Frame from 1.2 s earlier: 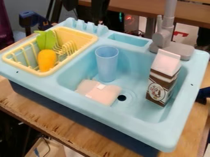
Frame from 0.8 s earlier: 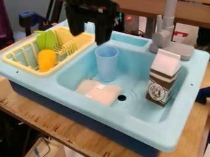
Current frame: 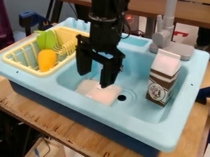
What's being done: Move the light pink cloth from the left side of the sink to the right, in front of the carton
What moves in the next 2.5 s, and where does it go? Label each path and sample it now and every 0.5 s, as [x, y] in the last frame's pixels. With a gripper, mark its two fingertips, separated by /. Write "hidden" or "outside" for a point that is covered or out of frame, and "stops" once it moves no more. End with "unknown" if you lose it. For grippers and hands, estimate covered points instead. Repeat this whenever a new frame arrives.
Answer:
light pink cloth: [98, 93] [98, 93] [98, 94] [105, 98] [116, 103] [124, 108]
black robot gripper: [84, 74]/[106, 87] [86, 83]/[106, 96] [88, 89]/[108, 102] [97, 94]/[118, 105] [109, 102]/[131, 110] [118, 108]/[141, 113]

